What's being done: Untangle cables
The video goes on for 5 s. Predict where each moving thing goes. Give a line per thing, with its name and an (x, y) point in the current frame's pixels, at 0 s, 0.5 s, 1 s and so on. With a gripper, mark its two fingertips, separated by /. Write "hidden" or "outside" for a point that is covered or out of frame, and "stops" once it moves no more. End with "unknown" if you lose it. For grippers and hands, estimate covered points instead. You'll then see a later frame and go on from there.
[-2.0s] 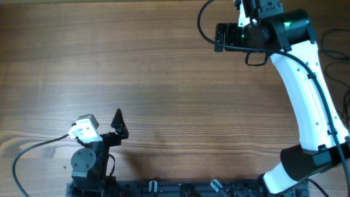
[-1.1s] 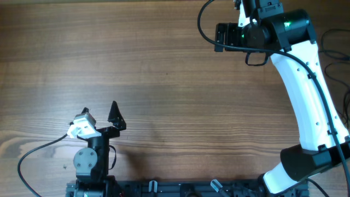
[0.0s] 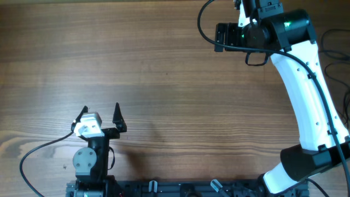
robot's right gripper: (216, 41)/(247, 42) (216, 41)/(247, 42) (216, 41)/(247, 42) (216, 41)/(247, 42) (215, 15)/(247, 12) outside (258, 35)/(297, 20) (264, 69)/(303, 58) (258, 92)/(295, 83) (258, 99)/(296, 92) (256, 100)/(294, 91)

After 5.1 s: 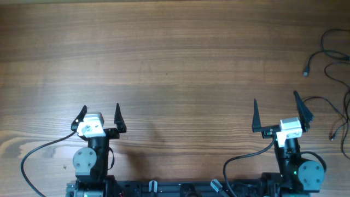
robot's right gripper: (255, 99)/(292, 91) (252, 99)/(287, 91) (252, 99)/(287, 92) (248, 103)/(280, 95) (250, 102)/(281, 98) (253, 101)/(284, 98) stops

